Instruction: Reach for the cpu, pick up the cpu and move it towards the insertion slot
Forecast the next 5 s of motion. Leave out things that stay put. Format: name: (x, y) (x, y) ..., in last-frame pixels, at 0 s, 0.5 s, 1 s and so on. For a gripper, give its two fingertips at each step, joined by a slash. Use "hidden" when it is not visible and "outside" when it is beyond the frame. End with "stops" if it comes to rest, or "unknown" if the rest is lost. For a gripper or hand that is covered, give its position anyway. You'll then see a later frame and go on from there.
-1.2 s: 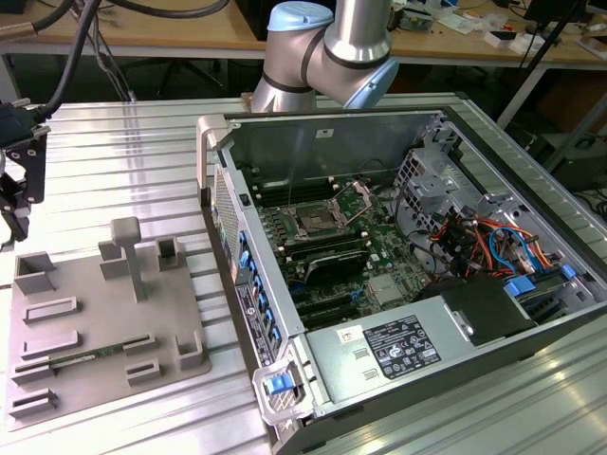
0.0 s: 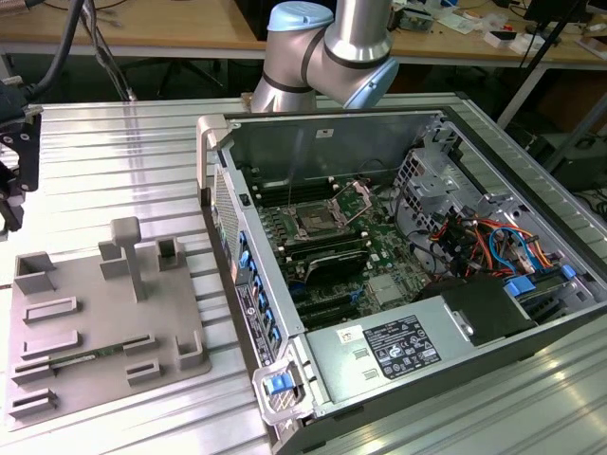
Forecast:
square silver CPU: (0, 225) (0, 223) (0, 222) (0, 221) (0, 220) (4, 219) (5, 216) (4, 212) (5, 211) (6, 210) (11, 209)
gripper: (20, 231)/outside (18, 229)/outside (18, 228)/outside (22, 228)/outside (33, 226)/outside (44, 225)/outside (47, 223)/outside (46, 219)/outside (45, 216)/outside (47, 216)/outside (51, 216)/outside

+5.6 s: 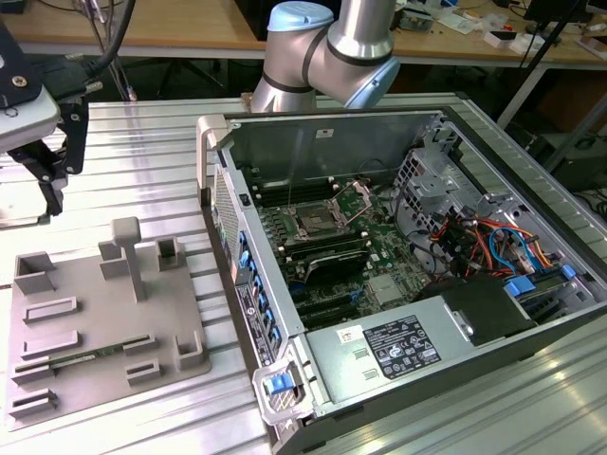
square silver CPU: (18, 209) (32, 207) (41, 206) (46, 205) (56, 203) (72, 201) (90, 199) (111, 196) (132, 193) (153, 190) (174, 188)
gripper: (59, 215)/outside (73, 213)/(13, 221) (80, 212)/(20, 220) (83, 212)/(25, 220) (91, 211)/(33, 219) (101, 210)/(44, 218) (122, 208)/(66, 215) (142, 205)/(88, 213) (160, 203)/(108, 210) (179, 201)/(129, 207) (196, 198)/(147, 204)

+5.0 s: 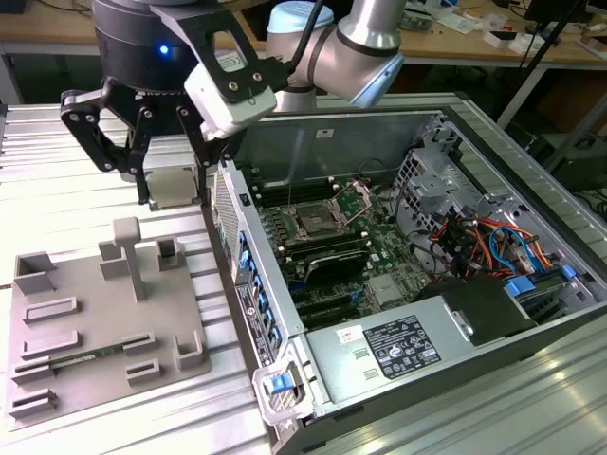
square silver CPU: (174, 188) (182, 183) (191, 178) (203, 174) (221, 171) (230, 169) (241, 168) (251, 167) (259, 166) (268, 165) (274, 165)
gripper: (196, 198)/(147, 204) (204, 191)/(158, 197) (212, 186)/(166, 192) (223, 182)/(179, 188) (238, 179)/(195, 185) (248, 178)/(206, 183) (257, 177)/(215, 182) (268, 175)/(227, 180) (277, 174)/(238, 179) (285, 173)/(246, 178) (292, 172)/(254, 177)

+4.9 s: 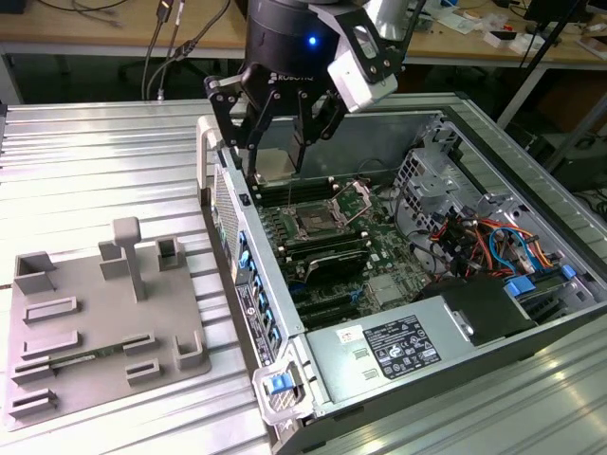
square silver CPU: (274, 165) (276, 165) (278, 164) (282, 163) (291, 162) (299, 161) (308, 160) (316, 157) (325, 154) (332, 152) (332, 152)
gripper: (291, 172)/(252, 177) (294, 172)/(256, 177) (294, 172)/(256, 177) (295, 172)/(257, 176) (301, 171)/(263, 175) (309, 169)/(272, 174) (320, 167)/(284, 172) (328, 164)/(293, 168) (336, 160)/(301, 164) (342, 159)/(309, 162) (343, 158)/(310, 162)

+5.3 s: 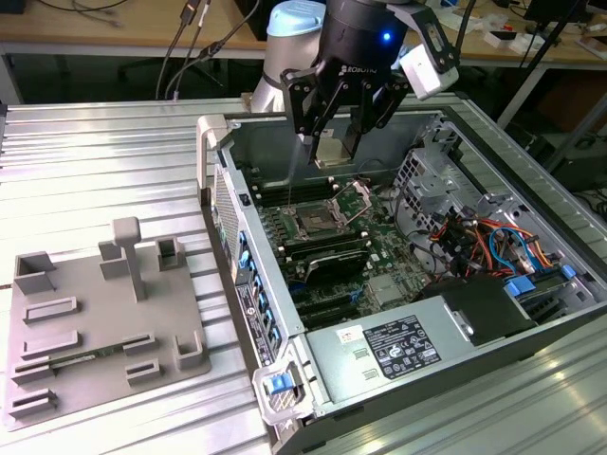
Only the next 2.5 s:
square silver CPU: (332, 152) (334, 149) (336, 147) (338, 143) (338, 139) (339, 135)
gripper: (343, 158)/(310, 162) (345, 157)/(312, 161) (347, 154)/(314, 157) (349, 150)/(316, 154) (349, 148)/(317, 151) (349, 144)/(317, 147)

